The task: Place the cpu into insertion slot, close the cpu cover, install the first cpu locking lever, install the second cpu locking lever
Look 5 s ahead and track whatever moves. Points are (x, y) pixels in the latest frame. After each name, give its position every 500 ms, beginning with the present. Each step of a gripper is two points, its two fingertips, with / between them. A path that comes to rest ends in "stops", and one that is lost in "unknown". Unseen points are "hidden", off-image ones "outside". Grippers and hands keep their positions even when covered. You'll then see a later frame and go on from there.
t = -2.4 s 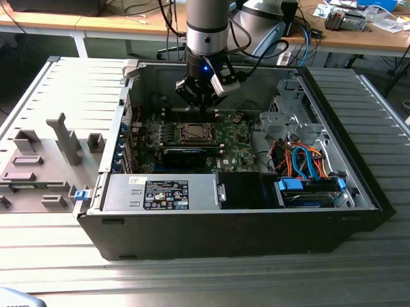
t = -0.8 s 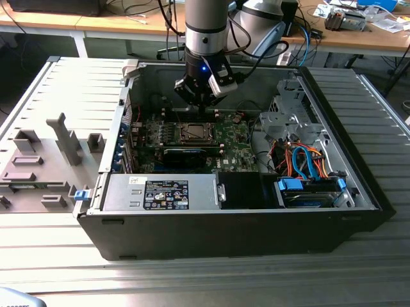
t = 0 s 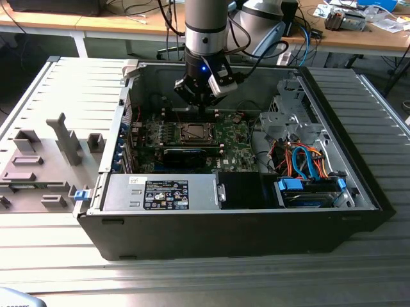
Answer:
gripper: (202, 117)/(201, 117) (201, 117)/(200, 117) (197, 117)/(197, 117) (193, 117)/(193, 117) (190, 117)/(190, 117) (189, 117)/(189, 117) (186, 117)/(185, 117) (184, 117)/(184, 117) (182, 117)/(182, 117) (180, 117)/(180, 117) (178, 117)/(178, 117)

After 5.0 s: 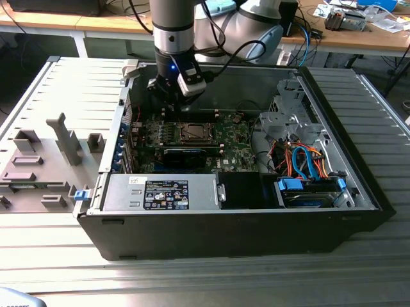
gripper: (178, 117)/(178, 117) (175, 117)/(175, 117) (173, 117)/(173, 117) (171, 117)/(171, 117) (169, 117)/(169, 117) (168, 117)/(168, 117) (167, 117)/(166, 117) (165, 117)/(165, 117) stops

